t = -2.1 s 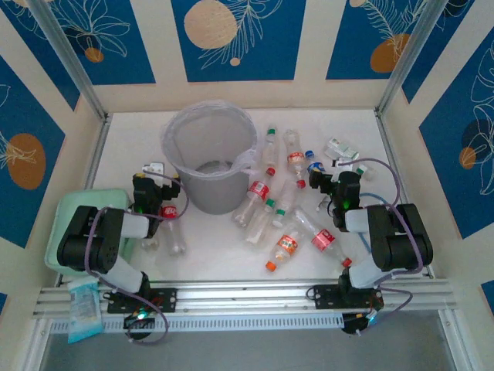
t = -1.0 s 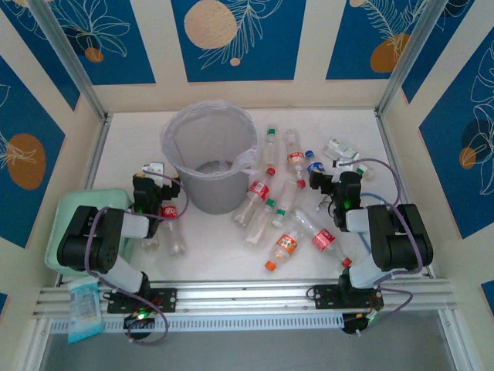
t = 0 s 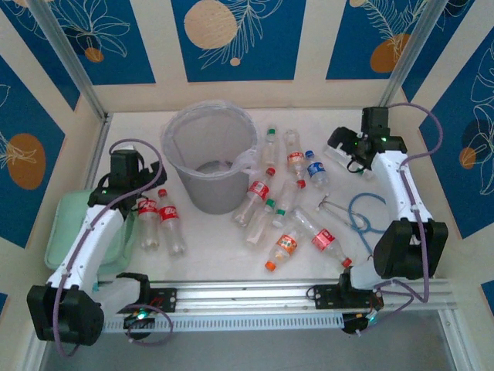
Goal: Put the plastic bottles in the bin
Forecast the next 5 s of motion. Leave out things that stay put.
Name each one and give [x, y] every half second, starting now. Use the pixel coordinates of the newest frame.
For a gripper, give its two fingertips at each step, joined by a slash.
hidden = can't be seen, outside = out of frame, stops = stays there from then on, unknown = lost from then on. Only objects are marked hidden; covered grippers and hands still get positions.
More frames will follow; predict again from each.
clear cola bottle with red label: [148, 218] [148, 218] [152, 215] [152, 210] [109, 131] [180, 115] [212, 118] [219, 134] [219, 162] [218, 167] [218, 167]
clear cola bottle with red label: [171, 223] [171, 223] [178, 220] [184, 220] [177, 223] [173, 224] [171, 225] stops
robot's left gripper: [127, 180]/[155, 169] [139, 223]/[156, 213] [142, 234]/[158, 225] [146, 227]/[157, 220] [115, 162]/[127, 155] [176, 131]/[187, 130] [199, 143]/[209, 146] [200, 156]/[214, 160] [197, 152]/[219, 156] [138, 148]/[166, 141] [143, 212]/[164, 200]
robot's right gripper: [344, 142]/[369, 158] [335, 142]/[358, 159] [331, 146]/[355, 161] [326, 147]/[349, 162] [317, 132]/[333, 149] [268, 126]/[275, 133] [256, 132]/[261, 137] stops

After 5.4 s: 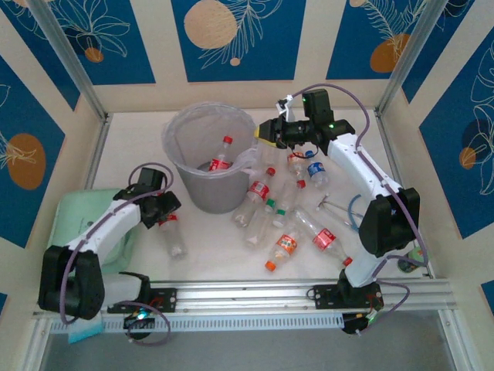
clear cola bottle with red label: [171, 227] [173, 224] [154, 192] [155, 132] [205, 115] [221, 152] [215, 162] [208, 173] stops
robot's left gripper: [155, 217]/[172, 204] [160, 217]/[170, 209] [143, 183]/[154, 175] [127, 112]/[140, 107] [204, 97]/[215, 97] [217, 149]/[227, 149] [212, 153]/[231, 152] [209, 148]/[231, 148] [203, 140]/[228, 138] [205, 137]/[229, 134] [200, 141]/[224, 138]
robot's right gripper: [259, 133]/[264, 136] [256, 134]/[261, 138] [256, 135]/[261, 138] [256, 135]/[260, 138] [254, 135]/[258, 138] [252, 136]/[257, 138] [251, 134]/[259, 138] [268, 122]/[282, 128] [317, 137]/[340, 142] [321, 170]/[346, 171] [316, 176]/[340, 177]

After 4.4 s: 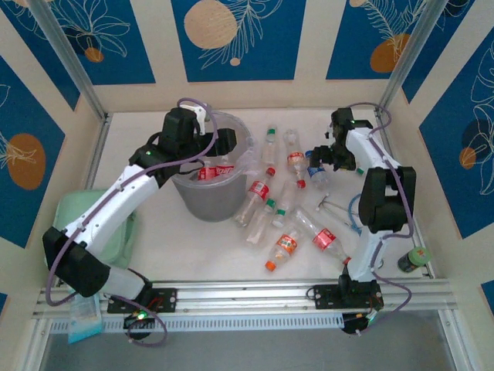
small Pepsi bottle with blue cap: [317, 172] [317, 171] [319, 168] [312, 148] [285, 123] [263, 124] [259, 124] [246, 114] [217, 126] [216, 159] [215, 175]
robot's left gripper: [207, 137]/[231, 134] [200, 139]/[224, 136] [203, 143]/[226, 140] [212, 136]/[235, 132] [230, 110]/[247, 102] [243, 99]/[257, 94] [251, 94]/[255, 93] [236, 85]/[240, 84] [193, 88]/[199, 87] [215, 145]/[221, 145] [210, 147]/[227, 147]
robot's right gripper: [322, 167]/[347, 168] [317, 174]/[340, 175] [321, 179]/[338, 179] [325, 158]/[339, 161] [289, 136]/[302, 137] [270, 137]/[281, 133] [270, 138]/[281, 135] [278, 132]/[303, 127] [300, 132]/[324, 134] [299, 133]/[323, 135] [308, 136]/[334, 141]

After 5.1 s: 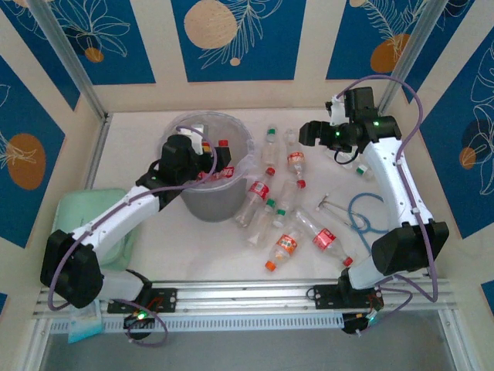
red-capped bottle with red and orange label: [295, 157] [295, 157] [295, 157] [302, 152] [309, 148] [314, 141] [295, 141] [275, 142] [264, 139] [263, 134] [249, 116]
robot's left gripper: [209, 149]/[227, 148] [202, 140]/[228, 141] [201, 136]/[228, 137] [198, 140]/[224, 141] [195, 143]/[222, 143] [200, 125]/[224, 120] [231, 96]/[249, 84] [252, 101]/[270, 90] [257, 102]/[269, 96] [255, 96]/[267, 90] [232, 69]/[244, 64]
robot's right gripper: [310, 137]/[336, 142] [332, 141]/[358, 153] [311, 154]/[331, 159] [292, 160]/[315, 165] [300, 165]/[315, 169] [312, 149]/[325, 155] [284, 147]/[296, 149] [269, 153]/[280, 151] [265, 151]/[275, 148] [262, 142]/[283, 137] [286, 135]/[306, 140]

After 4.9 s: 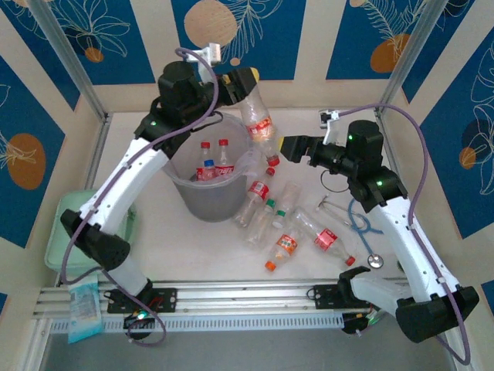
small Pepsi bottle with blue cap: [210, 182] [210, 182] [210, 182] hidden hidden hidden [197, 185] stops
red-capped bottle with red and orange label: [258, 121] [215, 97] [209, 124] [211, 147] [211, 159] [211, 172] hidden hidden hidden hidden hidden
robot's left gripper: [242, 77]/[254, 71] [187, 50]/[201, 46] [187, 82]/[205, 81] [200, 118]/[215, 116] [210, 135]/[225, 135] [213, 134]/[229, 136] [207, 121]/[231, 126] [186, 119]/[214, 122] [158, 149]/[190, 150] [162, 160]/[192, 161] [163, 150]/[195, 152]
robot's right gripper: [285, 135]/[306, 139] [280, 132]/[296, 138] [255, 137]/[262, 140] [251, 140]/[256, 142] [250, 138]/[254, 140] [247, 136]/[254, 139] [248, 137]/[258, 142] [260, 135]/[276, 142] [324, 154]/[347, 169] [360, 161]/[389, 165] [360, 171]/[386, 162]

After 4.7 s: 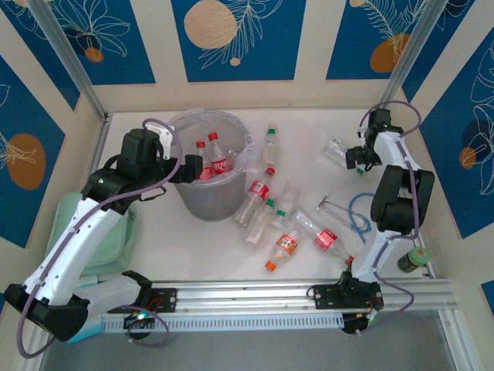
green-capped bottle with white label: [343, 156] [348, 153] [352, 150] [354, 139] [332, 111] [294, 119] [255, 127] [251, 126] [247, 122] [242, 114] [191, 93]
robot's left gripper: [164, 158]/[195, 160] [164, 144]/[196, 146] [165, 143]/[196, 142] [164, 143]/[195, 142] [180, 129]/[207, 126] [206, 102]/[229, 97] [235, 91]/[258, 90] [227, 96]/[255, 96] [232, 96]/[247, 96] [218, 85]/[235, 84] [171, 69]/[192, 70]
robot's right gripper: [361, 166]/[389, 163] [359, 172]/[382, 165] [361, 172]/[376, 168] [366, 164]/[375, 163] [339, 136]/[348, 136] [289, 145]/[297, 144] [269, 152]/[276, 149] [263, 156]/[270, 152] [265, 152]/[273, 148] [258, 152]/[284, 138] [277, 142]/[303, 133]

